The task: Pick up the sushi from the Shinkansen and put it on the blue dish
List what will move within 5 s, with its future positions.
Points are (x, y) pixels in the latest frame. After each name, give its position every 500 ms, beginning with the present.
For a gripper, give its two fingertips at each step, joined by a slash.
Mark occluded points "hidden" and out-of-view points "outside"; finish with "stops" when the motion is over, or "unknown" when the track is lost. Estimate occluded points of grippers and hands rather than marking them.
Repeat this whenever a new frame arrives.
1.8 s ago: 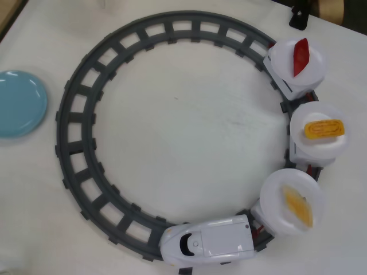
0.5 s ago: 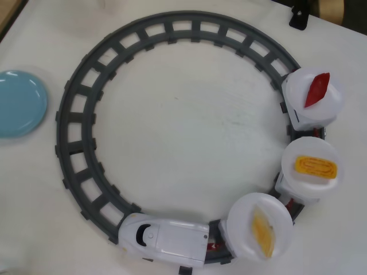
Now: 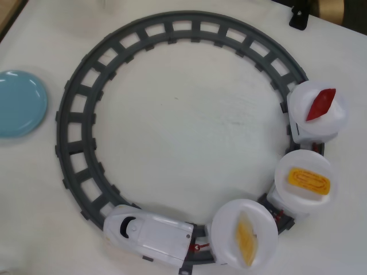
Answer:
red tuna sushi: (321, 105) (323, 119) (322, 133) (320, 148) (315, 162) (309, 176) (302, 189) (294, 201) (284, 212) (270, 223) (257, 227)
orange egg sushi: (309, 181) (300, 194) (288, 205) (276, 217) (263, 225) (251, 233) (237, 240) (217, 242) (196, 243) (176, 241) (158, 237)
pale yellow sushi: (246, 239) (229, 244) (210, 246) (191, 247) (172, 245) (153, 241) (134, 236) (121, 226) (108, 216) (95, 204) (85, 190)
white toy Shinkansen engine: (149, 235) (134, 229) (122, 220) (110, 211) (100, 200) (92, 187) (83, 174) (78, 160) (74, 146) (71, 131) (70, 117)
white plate train car: (243, 235) (227, 240) (210, 241) (193, 242) (175, 239) (156, 237) (139, 232) (126, 225) (114, 217) (102, 205) (91, 193)
white plate train car: (304, 182) (296, 195) (285, 206) (273, 217) (261, 225) (249, 232) (235, 239) (217, 241) (197, 242) (179, 241) (162, 237)
white plate train car: (318, 111) (319, 125) (318, 139) (316, 154) (311, 167) (305, 179) (299, 192) (290, 203) (281, 213) (268, 222) (252, 231)
white robot gripper: outside outside outside (155, 112)/(167, 139) (193, 124)/(204, 155) (240, 139)/(251, 175) (274, 153)/(284, 193) (267, 183)/(272, 223) (262, 211)/(264, 248) (257, 206)/(258, 238) (253, 213)/(251, 234)

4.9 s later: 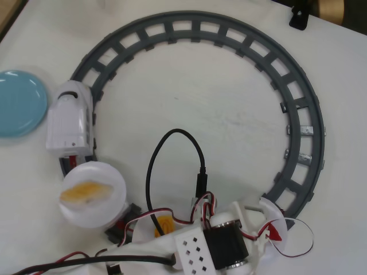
red tuna sushi: (258, 230) (251, 215) (244, 201) (193, 127) (100, 62) (38, 61) (26, 71) (11, 87) (0, 98) (1, 101) (5, 100)
orange egg sushi: (161, 238) (146, 232) (131, 227) (117, 218) (105, 208) (93, 196) (82, 182) (74, 168) (68, 153) (64, 137) (63, 122)
pale yellow sushi: (86, 193) (79, 180) (71, 167) (65, 152) (61, 136) (60, 120) (61, 105) (64, 90) (69, 76) (75, 62) (83, 50)
white toy Shinkansen engine: (70, 119) (72, 108) (73, 96) (78, 84) (84, 73) (92, 63) (102, 52) (112, 44) (124, 36) (136, 29) (149, 23)
white plate train car: (93, 195) (86, 184) (78, 172) (72, 159) (68, 145) (66, 129) (66, 114) (69, 100) (74, 87) (80, 74) (89, 62)
white plate train car: (165, 238) (151, 233) (136, 228) (123, 221) (110, 212) (98, 201) (87, 187) (79, 174) (73, 160) (69, 145) (67, 130)
white plate train car: (255, 230) (240, 234) (225, 239) (208, 241) (190, 242) (173, 241) (155, 236) (140, 230) (124, 223) (111, 213) (99, 202)
white robot gripper: (254, 216)/(252, 237) (249, 203)/(246, 224) (245, 191)/(240, 211) (191, 118)/(190, 138) (94, 53)/(98, 73) (31, 53)/(36, 71) (20, 63)/(25, 80) outside outside (0, 94)/(1, 109) (0, 92)/(3, 111)

